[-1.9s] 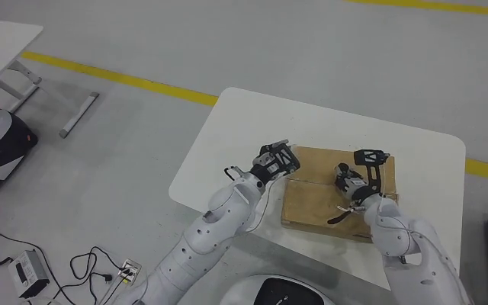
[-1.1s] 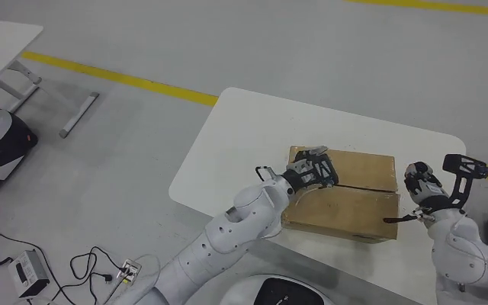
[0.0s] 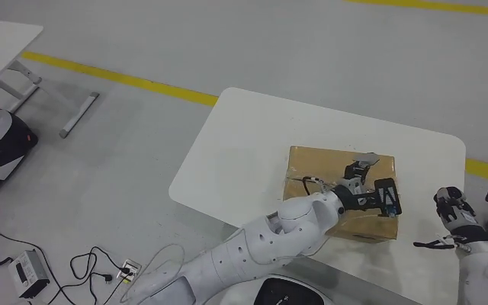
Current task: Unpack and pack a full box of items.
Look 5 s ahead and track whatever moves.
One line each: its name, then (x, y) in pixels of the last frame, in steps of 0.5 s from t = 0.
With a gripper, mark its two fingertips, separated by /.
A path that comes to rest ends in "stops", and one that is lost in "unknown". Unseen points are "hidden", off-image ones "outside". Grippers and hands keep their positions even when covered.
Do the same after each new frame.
robot's left gripper: (372, 151)/(385, 201) (385, 157)/(397, 210) (351, 139)/(373, 187) (313, 140)/(349, 184) (313, 143)/(350, 183) (328, 151)/(349, 173) (354, 178)/(355, 178) (356, 181)/(356, 181) (354, 185)/(355, 186) (356, 182)/(356, 182) (356, 185)/(358, 187)
robot's right gripper: (437, 187)/(441, 188) (446, 189)/(450, 191) (435, 187)/(446, 191) (419, 175)/(438, 181) (417, 174)/(437, 180) (418, 175)/(436, 182) (417, 178)/(434, 184) (416, 179)/(438, 186) (396, 191)/(429, 189) (366, 203)/(400, 192) (381, 184)/(387, 183)

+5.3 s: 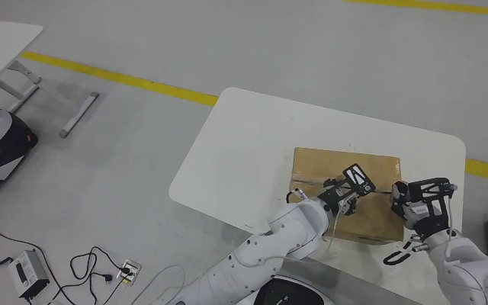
robot's left gripper: (345, 173)/(365, 201) (331, 160)/(367, 203) (306, 144)/(350, 175) (299, 152)/(339, 183) (300, 161)/(337, 193) (299, 160)/(335, 193) (300, 161)/(336, 193) (297, 153)/(336, 185) (295, 151)/(332, 180) (301, 155)/(338, 187) (324, 154)/(360, 194)
robot's right gripper: (391, 185)/(391, 185) (397, 188)/(398, 188) (404, 186)/(404, 186) (395, 187)/(424, 181) (374, 193)/(422, 180) (360, 172)/(386, 173) (371, 178)/(371, 178) (378, 177)/(378, 177) (390, 174)/(391, 174) (410, 160)/(410, 160) (452, 172)/(474, 179)

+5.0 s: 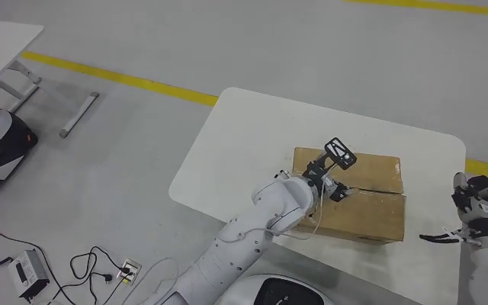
brown cardboard box: (347, 195) (347, 195) (348, 194) (352, 194) (355, 192) (356, 190) stops
robot's left gripper: (324, 154)/(360, 194) (334, 159)/(359, 191) (351, 172)/(351, 172) (363, 163)/(363, 163) (360, 155)/(361, 155) (352, 148)/(352, 148) (343, 131)/(343, 131) (322, 119)/(323, 119) (327, 126)/(327, 126) (349, 146)/(349, 147) (358, 157)/(358, 157)
robot's right gripper: (452, 172)/(474, 179) (447, 183)/(470, 191) (425, 182)/(446, 187) (401, 187)/(411, 187) (383, 191)/(383, 191) (384, 189)/(384, 189) (384, 188)/(384, 188) (383, 188)/(383, 188) (380, 185)/(384, 185) (409, 181)/(422, 181) (399, 176)/(411, 176)

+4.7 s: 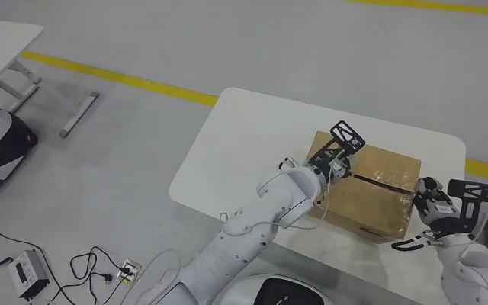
robot's left gripper: (353, 152)/(353, 152) (359, 155)/(359, 155) (357, 153)/(357, 153) (355, 153)/(356, 153) (355, 153)/(355, 153) (354, 151)/(354, 152) (351, 151)/(351, 151) (350, 152)/(350, 153) (338, 142)/(366, 171) (324, 146)/(363, 186) (311, 135)/(355, 168)
robot's right gripper: (417, 179)/(417, 179) (382, 185)/(415, 181) (352, 190)/(393, 178) (346, 180)/(366, 175) (357, 175)/(357, 175) (337, 182)/(368, 173) (342, 174)/(359, 170) (350, 169)/(351, 169) (370, 162)/(371, 162) (388, 175)/(389, 175) (393, 177)/(394, 177)

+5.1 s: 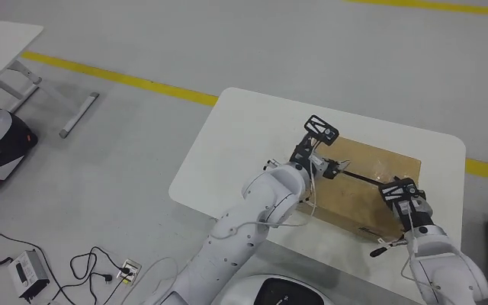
robot's left gripper: (309, 135)/(353, 166) (319, 143)/(347, 165) (335, 162)/(335, 163) (334, 163)/(334, 163) (337, 163)/(337, 163) (327, 141)/(358, 169) (268, 121)/(315, 145) (276, 127)/(321, 154) (275, 128)/(319, 155) (273, 129)/(317, 156) (281, 126)/(326, 157)
robot's right gripper: (393, 178)/(393, 178) (394, 182)/(394, 182) (393, 183)/(394, 183) (390, 185)/(424, 177) (425, 191)/outside (425, 172)/(426, 172) (354, 172)/(354, 172) (366, 168)/(366, 168) (373, 173)/(374, 173) (384, 172)/(384, 172) (439, 164)/(439, 164)

